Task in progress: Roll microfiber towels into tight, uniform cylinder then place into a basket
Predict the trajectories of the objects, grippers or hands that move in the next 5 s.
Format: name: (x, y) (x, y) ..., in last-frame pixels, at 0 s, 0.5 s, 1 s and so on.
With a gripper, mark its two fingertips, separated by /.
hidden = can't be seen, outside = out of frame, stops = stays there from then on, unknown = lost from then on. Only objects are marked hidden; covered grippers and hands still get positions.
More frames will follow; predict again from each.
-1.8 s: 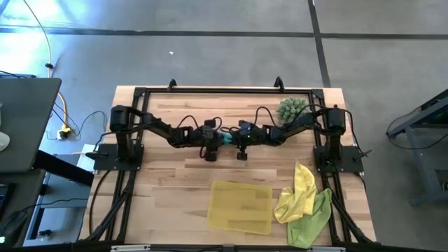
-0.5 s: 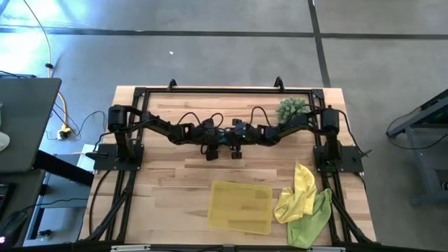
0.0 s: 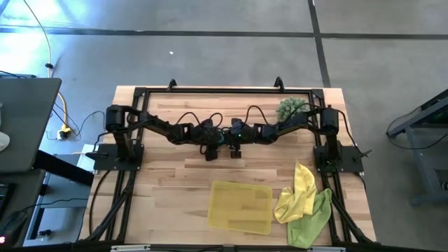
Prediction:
rolled teal towel: (225, 139) (225, 139) (227, 140) (227, 140) (230, 152) (232, 169) (233, 186) (229, 185) (225, 187) (221, 192) (220, 194)
yellow plastic basket: (240, 207) (240, 207) (240, 207) (240, 207) (240, 207) (239, 207) (236, 206) (232, 198) stops
robot's left gripper: (221, 141)/(222, 146) (219, 142)/(220, 147) (220, 142)/(220, 147) (213, 142)/(214, 147) (207, 138)/(209, 143) stops
robot's right gripper: (226, 143)/(226, 137) (224, 142)/(225, 136) (226, 144)/(228, 137) (227, 141)/(227, 140) (233, 147)/(233, 146) (240, 190)/(240, 189) (235, 194)/(236, 193) (231, 186)/(231, 185) (230, 188)/(230, 187) (225, 195)/(226, 193) (224, 197)/(225, 196)

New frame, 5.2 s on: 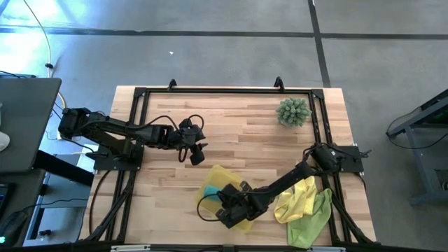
rolled teal towel: (220, 195) (218, 202) (218, 204) (218, 206) (218, 206) (218, 206) (218, 206) (218, 212) (218, 221) stops
yellow plastic basket: (230, 199) (230, 199) (230, 199) (230, 199) (230, 199) (230, 199) (230, 199) (230, 203) (230, 210) stops
robot's left gripper: (206, 139)/(208, 144) (206, 139)/(208, 144) (206, 139)/(208, 144) (206, 139)/(208, 144) (206, 139)/(208, 144) (206, 139)/(208, 144) (210, 141)/(212, 146) (216, 160)/(216, 165) (211, 177)/(211, 182) (223, 162)/(224, 168) (229, 163)/(229, 169)
robot's right gripper: (222, 201)/(225, 197) (221, 207)/(224, 201) (221, 211)/(224, 205) (221, 211)/(223, 203) (224, 216)/(227, 206) (263, 183)/(268, 172) (288, 179)/(296, 171) (263, 192)/(268, 185) (269, 187)/(274, 180) (295, 176)/(303, 170) (292, 179)/(298, 174)

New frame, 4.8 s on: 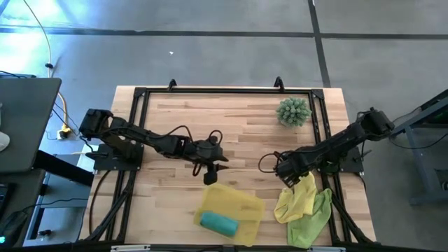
yellow towel: (297, 196) (297, 196) (282, 189) (262, 173) (251, 158) (243, 142) (243, 136) (246, 142) (244, 138) stops
robot's left gripper: (228, 162)/(228, 168) (230, 162)/(230, 168) (234, 160)/(233, 167) (238, 151)/(238, 158) (241, 148)/(241, 155) (236, 134)/(238, 140) (230, 133)/(232, 138) (236, 140)/(238, 145) (231, 135)/(234, 140) (226, 132)/(231, 139) (230, 128)/(236, 136)
robot's right gripper: (295, 178)/(303, 172) (294, 177)/(295, 176) (272, 163)/(272, 163) (262, 155)/(262, 155) (254, 135)/(254, 135) (247, 120)/(247, 120) (249, 118)/(249, 118) (245, 118)/(245, 118) (243, 115)/(243, 115) stops

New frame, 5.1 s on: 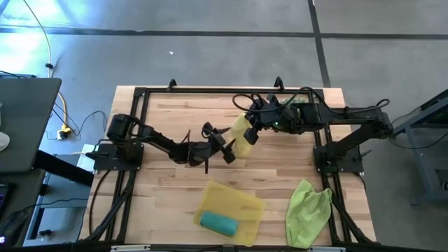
yellow towel: (242, 136) (240, 135) (242, 137) (241, 138) (235, 140) (228, 145) stops
robot's left gripper: (232, 128)/(238, 137) (224, 125)/(231, 132) (229, 128)/(233, 132) (234, 134)/(234, 134) (211, 137)/(211, 137) (206, 143)/(206, 143) (207, 143)/(207, 143) (203, 130)/(203, 130) (205, 133)/(205, 133) stops
robot's right gripper: (244, 114)/(244, 114) (244, 114)/(244, 114) (244, 116)/(244, 116) (251, 120)/(251, 120) (247, 126)/(247, 126) (245, 140)/(245, 139) (246, 153)/(247, 143) (240, 157)/(241, 146) (232, 167)/(230, 157) (227, 156)/(223, 152) (226, 153)/(226, 152)

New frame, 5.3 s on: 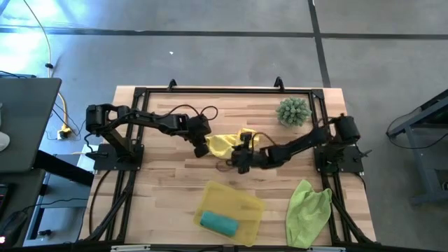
yellow towel: (230, 143) (227, 147) (227, 147) (227, 147) (228, 146) (230, 147) (230, 147) (229, 147) (227, 137) (223, 113) (219, 89)
robot's left gripper: (206, 142)/(206, 142) (204, 148)/(204, 148) (204, 153)/(204, 153) (203, 143)/(203, 143) (204, 140)/(204, 140) (205, 139)/(205, 139) (205, 139)/(205, 139) (205, 139)/(205, 139) (205, 135)/(205, 135) (197, 107)/(197, 107) (191, 64)/(191, 64)
robot's right gripper: (232, 146)/(232, 146) (238, 154)/(238, 154) (237, 148)/(237, 148) (246, 140)/(246, 138) (243, 138)/(245, 133) (231, 135)/(234, 130) (234, 140)/(238, 135) (241, 139)/(242, 138) (243, 132)/(243, 132) (243, 108)/(243, 108) (247, 65)/(247, 65)

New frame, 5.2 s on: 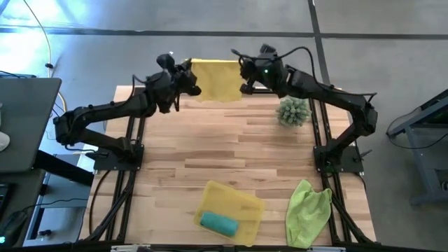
yellow towel: (217, 80) (224, 108) (224, 123) (224, 121) (224, 118) (225, 115) (226, 104) (227, 93) (228, 90) (229, 123) (227, 132)
robot's left gripper: (190, 58)/(190, 58) (204, 125)/(204, 125) (206, 131)/(206, 131) (204, 88)/(204, 88) (203, 74)/(203, 74) (207, 130)/(207, 130) (207, 144)/(207, 144) (200, 81)/(200, 81) (203, 97)/(203, 97) (210, 144)/(210, 144) (207, 158)/(207, 158)
robot's right gripper: (246, 61)/(246, 61) (248, 127)/(248, 127) (248, 131)/(248, 131) (248, 88)/(248, 88) (250, 75)/(250, 75) (250, 131)/(250, 131) (250, 135)/(250, 135) (252, 76)/(252, 76) (254, 93)/(254, 93) (255, 143)/(255, 143) (252, 151)/(252, 151)

